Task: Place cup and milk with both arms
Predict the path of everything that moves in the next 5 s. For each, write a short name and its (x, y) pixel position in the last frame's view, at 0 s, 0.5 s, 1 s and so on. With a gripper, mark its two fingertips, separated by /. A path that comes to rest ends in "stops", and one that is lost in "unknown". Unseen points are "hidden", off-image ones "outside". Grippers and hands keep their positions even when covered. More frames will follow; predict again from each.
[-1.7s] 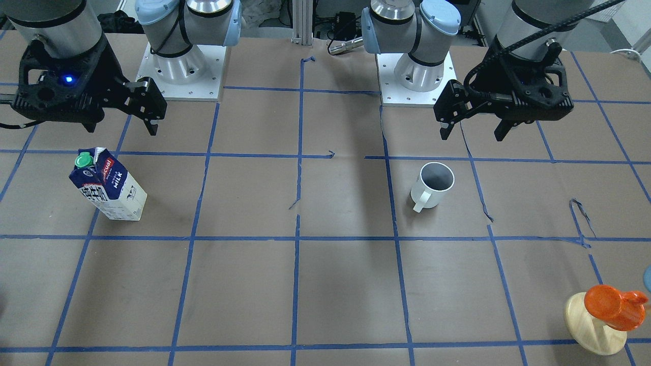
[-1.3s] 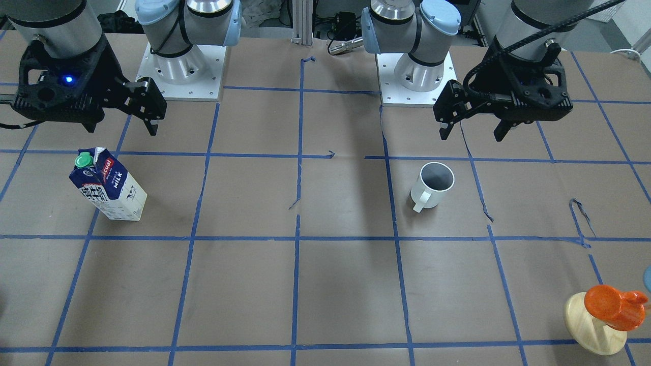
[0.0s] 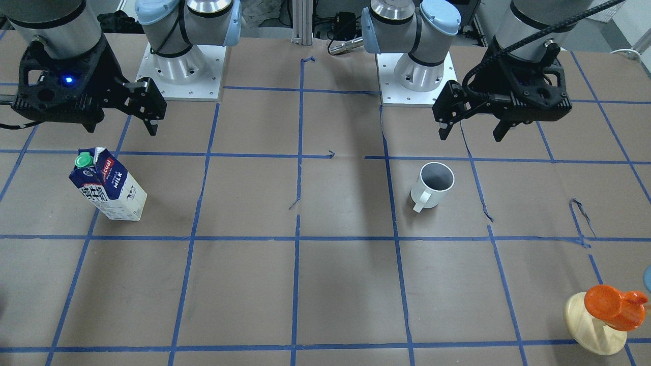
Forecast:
white mug: (432, 186) (432, 186) (432, 186) (432, 186) (432, 186) (432, 187) (430, 189) (427, 192) (402, 203) (360, 218) (318, 233)
robot's left gripper: (491, 138)/(443, 137) (491, 138)/(443, 137) (486, 138)/(440, 137) (486, 161)/(445, 162) (473, 174)/(437, 173) (467, 178)/(433, 178) (457, 185)/(436, 186) (444, 189)/(443, 189) (419, 198)/(417, 198) (358, 218)/(357, 218) (327, 232)/(325, 232)

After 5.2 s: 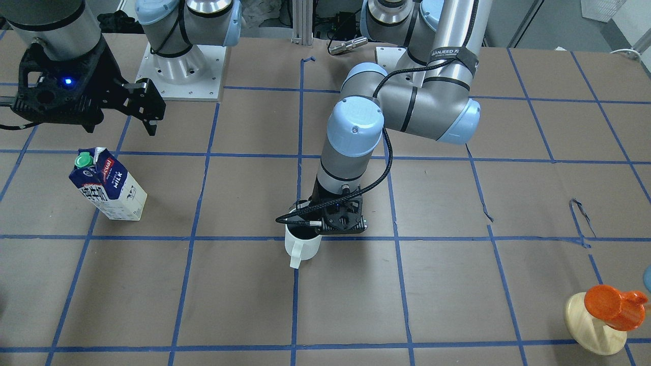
blue and white milk carton: (109, 185) (109, 185) (109, 185) (109, 185) (109, 185) (109, 185) (109, 185) (112, 186) (111, 185) (103, 193) (132, 225)
robot's left gripper: (322, 231)/(320, 231) (322, 229)/(314, 229) (352, 226)/(324, 227) (442, 201)/(400, 198) (480, 157)/(433, 151) (490, 147)/(442, 143) (494, 143)/(445, 139) stops
robot's right gripper: (152, 131)/(95, 128) (152, 131)/(95, 128) (137, 134)/(81, 130) (89, 142)/(39, 135) (103, 163)/(63, 158) (113, 168)/(75, 164) (113, 170)/(79, 167) (110, 168)/(85, 166) (105, 167)/(85, 165) (96, 171)/(74, 169) (117, 203)/(92, 203)

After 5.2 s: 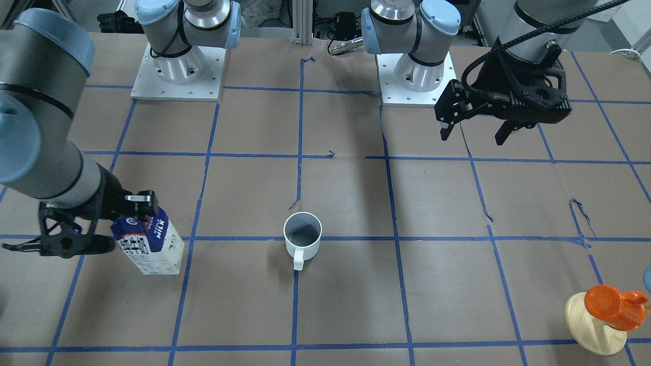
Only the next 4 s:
blue and white milk carton: (148, 239) (185, 234) (222, 228) (254, 224) stops
robot's right gripper: (145, 214)/(119, 215) (216, 213)/(192, 215) (253, 205)/(230, 206) (262, 203)/(238, 204) (269, 201)/(224, 203) (248, 177)/(198, 177) (221, 133)/(166, 130) (191, 115)/(138, 112) (184, 116)/(131, 112)

